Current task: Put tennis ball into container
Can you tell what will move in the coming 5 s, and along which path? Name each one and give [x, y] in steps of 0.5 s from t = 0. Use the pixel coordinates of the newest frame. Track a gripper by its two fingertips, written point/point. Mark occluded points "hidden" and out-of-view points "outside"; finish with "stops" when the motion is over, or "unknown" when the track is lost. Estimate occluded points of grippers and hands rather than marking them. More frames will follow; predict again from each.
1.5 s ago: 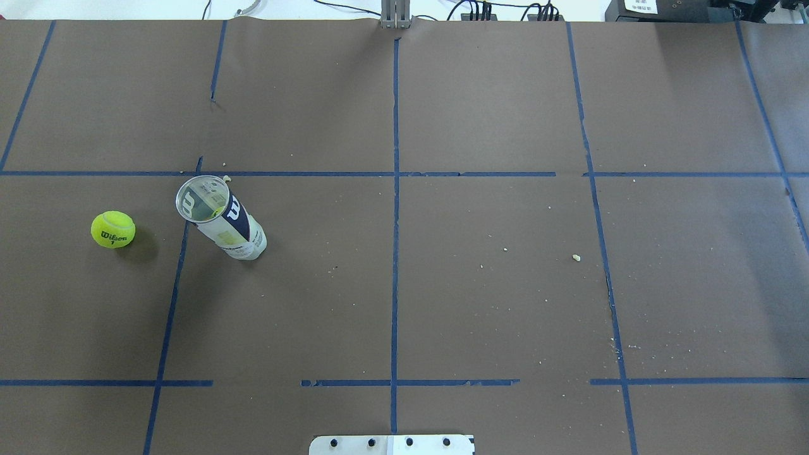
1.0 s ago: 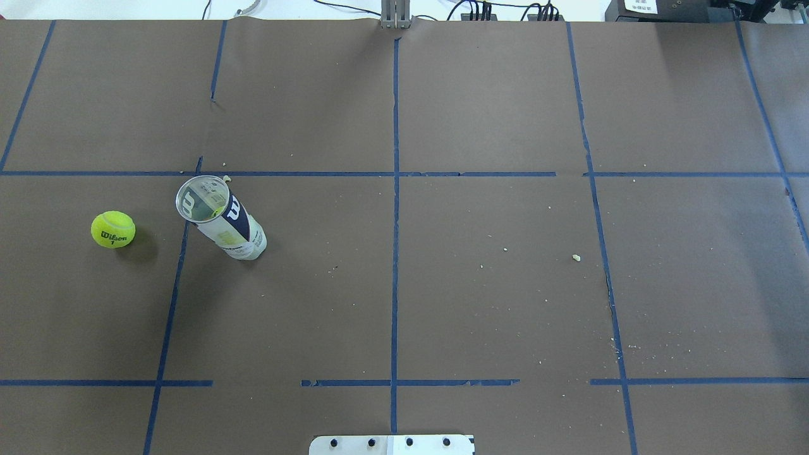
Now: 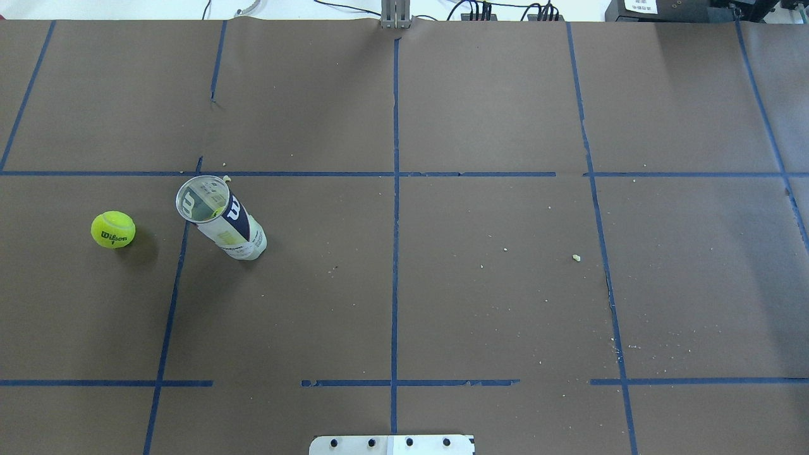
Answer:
yellow tennis ball: [113, 230] [113, 230] [113, 230] [113, 230] [113, 230] [113, 230] [113, 230] [113, 230] [114, 230] [115, 226] [100, 206]
robot's left gripper: outside outside/[22, 139] [39, 180]/[92, 176] [61, 194]/[111, 192] [77, 211]/[125, 211] [83, 220]/[130, 220] [87, 222]/[132, 223] [91, 225]/[135, 227] [101, 227]/[133, 228] [105, 223]/[137, 224] [89, 206]/[125, 206]

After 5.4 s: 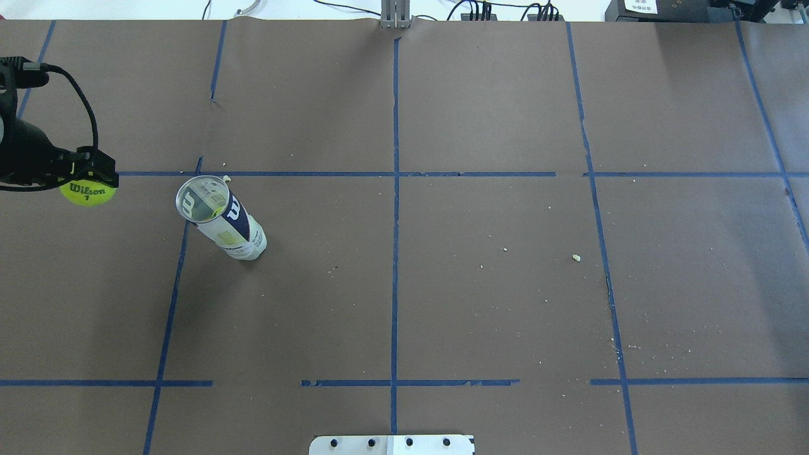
yellow tennis ball: [89, 182] [141, 160] [180, 173] [198, 182] [196, 183] [194, 185] [197, 191] [205, 202] stops
robot's left gripper: [77, 182]/[117, 180] [127, 163]/[172, 158] [179, 182]/[222, 175] [181, 189]/[224, 183] [179, 190]/[222, 184] [177, 192]/[220, 185] [171, 191]/[225, 183] [164, 188]/[226, 180] [112, 153]/[174, 159] outside/[19, 127] outside

